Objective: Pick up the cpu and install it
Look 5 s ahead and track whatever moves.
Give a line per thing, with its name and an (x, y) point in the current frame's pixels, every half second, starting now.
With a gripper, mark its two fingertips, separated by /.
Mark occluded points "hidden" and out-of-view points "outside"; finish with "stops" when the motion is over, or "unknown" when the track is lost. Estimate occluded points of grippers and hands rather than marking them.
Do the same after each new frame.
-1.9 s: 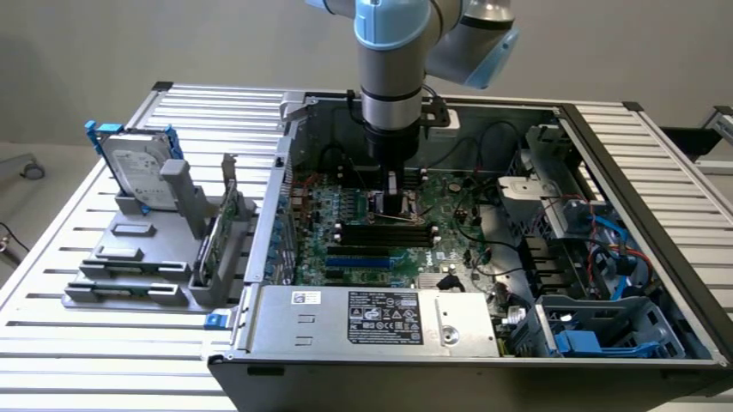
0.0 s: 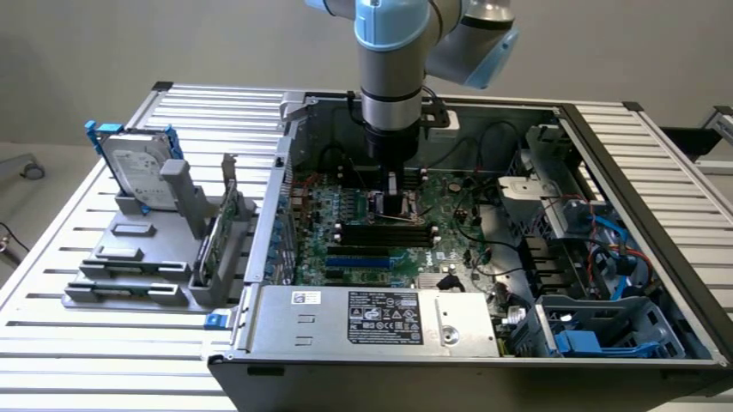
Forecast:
gripper: (392, 217)/(391, 197) (392, 217)/(391, 197) (392, 219)/(391, 195) (392, 218)/(391, 194) (392, 215)/(391, 191) (391, 209)/(389, 185) (385, 206)/(384, 182) (380, 202)/(379, 178) (375, 198)/(375, 176) (370, 193)/(370, 179) (367, 188)/(367, 185)

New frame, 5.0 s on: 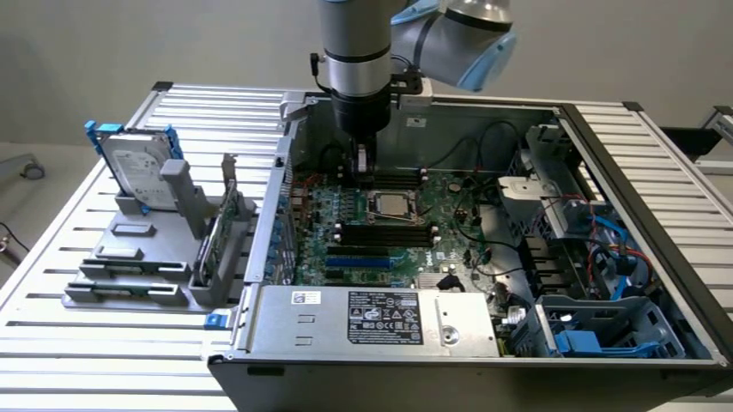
gripper: (367, 188)/(367, 185) (367, 186)/(367, 186) (367, 186)/(367, 186) (367, 186)/(367, 186) (369, 186)/(369, 186) (383, 185)/(383, 185) (399, 181)/(398, 181) (414, 178)/(414, 177) (430, 176)/(430, 176) (445, 176)/(445, 176) (459, 176)/(459, 176)

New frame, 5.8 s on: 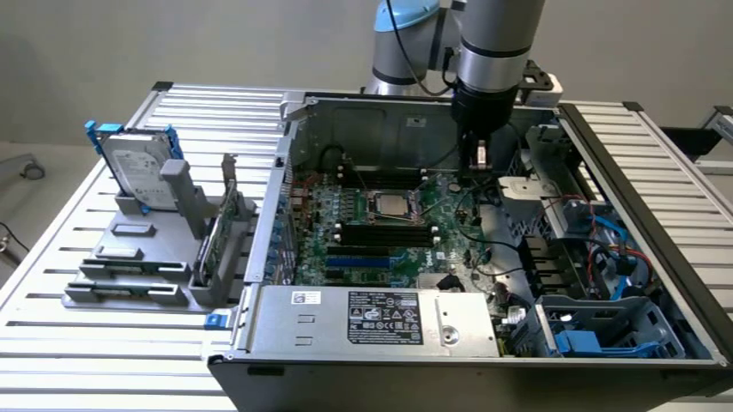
metal CPU socket locking lever: (426, 212) (425, 208) (423, 205) (422, 202) (421, 198) (417, 199) (412, 203) (406, 207) (401, 211) stops
gripper: (465, 182)/(465, 182) (463, 183)/(463, 183) (460, 183)/(459, 183) (457, 185)/(457, 184) (449, 184)/(449, 184) (440, 184)/(440, 183) (429, 183)/(429, 183) (419, 182)/(419, 182) (409, 182)/(409, 181) (400, 181)/(400, 181) (389, 180)/(389, 179)

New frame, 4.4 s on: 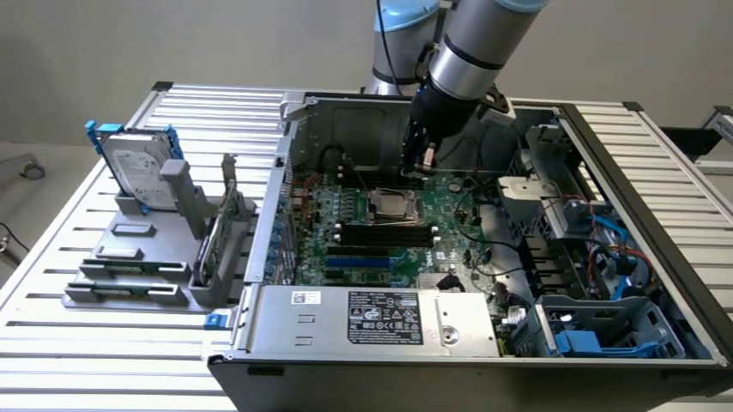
gripper: (402, 181)/(402, 181) (391, 180)/(391, 179) (385, 182)/(385, 182) (380, 186)/(380, 186) (375, 190)/(375, 190) (374, 194)/(374, 194) (373, 198)/(373, 198) stops

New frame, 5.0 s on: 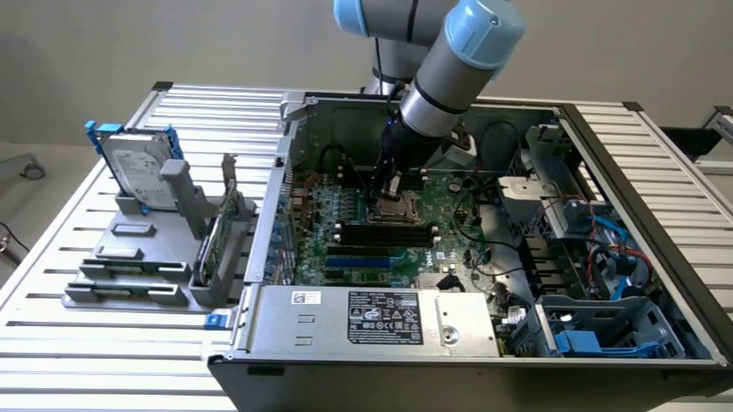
metal CPU socket retention lever: (361, 180) (361, 180) (361, 180) (361, 180) (362, 179) (362, 178) (363, 177) (369, 177) (375, 176) (381, 177) (384, 179)
gripper: (370, 201)/(370, 201) (368, 198)/(368, 197) (361, 192)/(361, 192) (354, 188)/(354, 188) (349, 185)/(349, 185) (345, 182)/(346, 182) (343, 179)/(343, 179) (339, 176)/(339, 176) (335, 176)/(335, 175) stops

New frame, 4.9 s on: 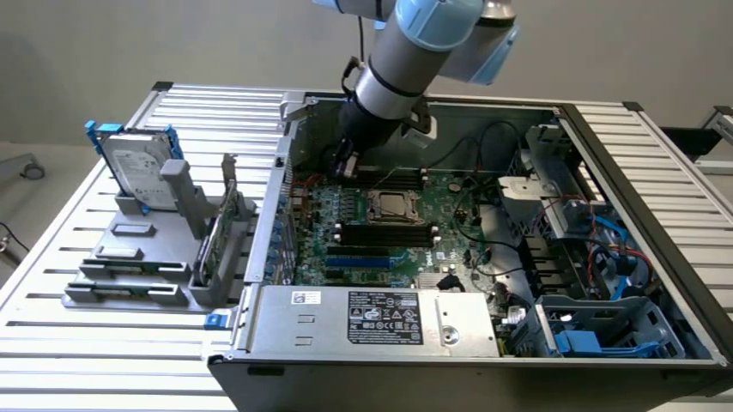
gripper: (333, 177)/(333, 177) (338, 181)/(338, 180) (343, 181)/(343, 180) (346, 180)/(346, 180) (348, 179)/(348, 179) (351, 179)/(351, 179) (353, 179)/(353, 178) (355, 178)/(355, 178) (360, 178)/(360, 178) (367, 177)/(367, 177) (370, 177)/(370, 177)

